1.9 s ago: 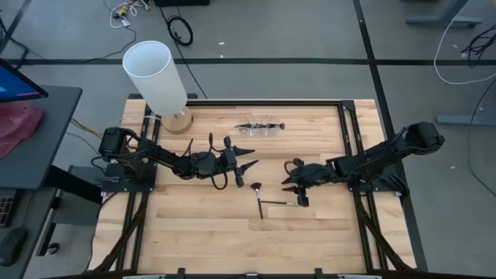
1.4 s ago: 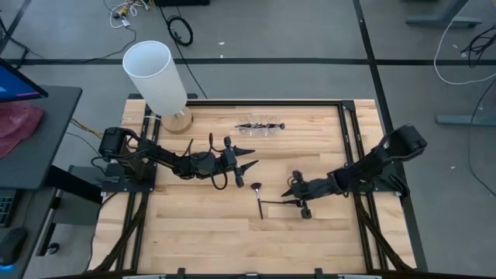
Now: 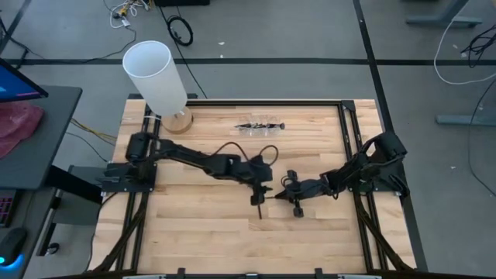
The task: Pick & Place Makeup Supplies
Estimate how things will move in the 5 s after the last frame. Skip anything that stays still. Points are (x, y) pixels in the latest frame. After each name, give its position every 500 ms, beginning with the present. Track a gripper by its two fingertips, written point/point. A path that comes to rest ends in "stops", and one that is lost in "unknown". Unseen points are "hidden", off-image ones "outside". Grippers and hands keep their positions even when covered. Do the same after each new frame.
thin black makeup brush: (276, 198) (273, 195) (271, 192) (270, 190) (270, 188) (256, 168) (247, 158) (253, 160) stops
robot's left gripper: (271, 179)/(272, 188) (270, 185)/(271, 193) (270, 184)/(271, 193) (270, 186)/(270, 191) (270, 187)/(270, 188) (260, 169)/(261, 169) (250, 160)/(250, 161) (255, 160)/(255, 161) stops
robot's right gripper: (276, 197)/(276, 197) (276, 191)/(276, 190) (274, 191)/(274, 191) (274, 190)/(274, 190) (273, 188)/(273, 187) (275, 166)/(278, 159) (292, 161)/(295, 152) (274, 160)/(274, 151) (266, 162)/(265, 154) (259, 162)/(259, 157) (259, 161)/(259, 160)

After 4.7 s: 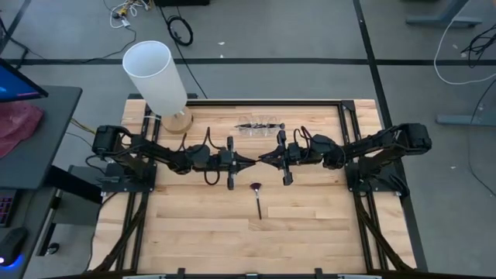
thin black makeup brush: (254, 161) (255, 162) (272, 127) (273, 122) (271, 124) (269, 126) (267, 126) (265, 126) stops
robot's left gripper: (255, 161)/(255, 162) (255, 160)/(255, 164) (252, 152)/(254, 161) (252, 154)/(253, 162) (252, 154)/(253, 162) (249, 170)/(250, 177) (247, 183)/(247, 191) (247, 184)/(247, 191) (247, 186)/(246, 192) stops
robot's right gripper: (259, 161)/(259, 159) (259, 161)/(259, 160) (264, 122)/(264, 122) (272, 115)/(273, 114) (273, 120)/(274, 118) (270, 124)/(273, 118) (271, 128)/(274, 120) (268, 174)/(268, 165) (264, 197)/(260, 189) (260, 202)/(254, 195) (260, 202)/(254, 196)

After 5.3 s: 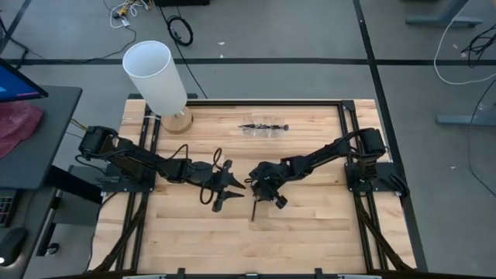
fan makeup brush: (255, 202) (253, 201) (253, 201) (252, 201) (252, 199) (253, 193) (253, 187) (252, 185) (252, 184) (251, 181) (256, 173)
robot's left gripper: (246, 188)/(244, 196) (246, 188)/(244, 196) (245, 190)/(244, 197) (244, 193)/(243, 200) (243, 195)/(243, 202) (248, 193)/(248, 201) (247, 181)/(248, 191) (250, 182)/(252, 192) (250, 182)/(251, 189) (250, 182)/(251, 183) (251, 178)/(252, 179)
robot's right gripper: (260, 201)/(255, 196) (259, 200)/(258, 198) (257, 201)/(253, 196) (253, 205)/(250, 200) (252, 202)/(252, 201) (254, 190)/(254, 189) (255, 188)/(254, 187) (253, 186)/(253, 185) (253, 186)/(253, 185) (253, 183)/(252, 179) (264, 173)/(263, 165)

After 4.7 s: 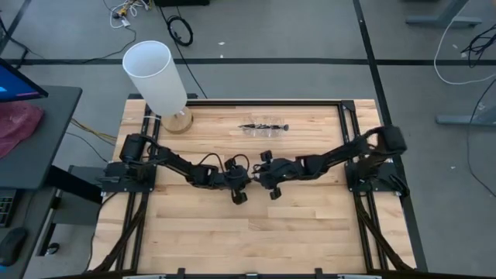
fan makeup brush: (250, 180) (259, 170) (265, 163) (268, 163) (269, 165) (270, 167) (268, 163) (277, 145) (286, 128) (287, 123) (284, 114)
robot's left gripper: (250, 179)/(251, 181) (253, 172)/(253, 173) (261, 165)/(262, 166) (262, 165)/(263, 166) (262, 166)/(262, 167) (262, 168)/(263, 170) (261, 166)/(262, 170) (254, 151)/(258, 160) stops
robot's right gripper: (254, 180)/(252, 174) (276, 169)/(276, 162) (287, 168)/(286, 161) (271, 171)/(269, 160) (266, 173)/(265, 164) (266, 169)/(266, 168) (265, 164)/(265, 163) (278, 139)/(278, 139) (279, 126)/(279, 125) (281, 124)/(281, 123) (283, 108)/(283, 108)

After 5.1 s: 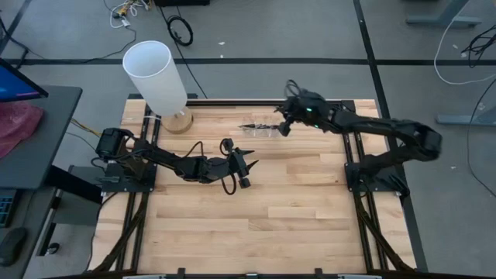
fan makeup brush: (283, 112) (278, 115) (274, 116) stops
robot's left gripper: (254, 151)/(258, 160) (254, 151)/(258, 160) (254, 150)/(258, 159) (233, 132)/(240, 139) (188, 126)/(194, 134) (187, 138)/(191, 147) (187, 148)/(188, 158) stops
robot's right gripper: (278, 108)/(279, 107) (274, 117)/(275, 116) (274, 119)/(277, 113) (291, 115)/(295, 106) (304, 135)/(306, 125) (306, 145)/(307, 136) stops

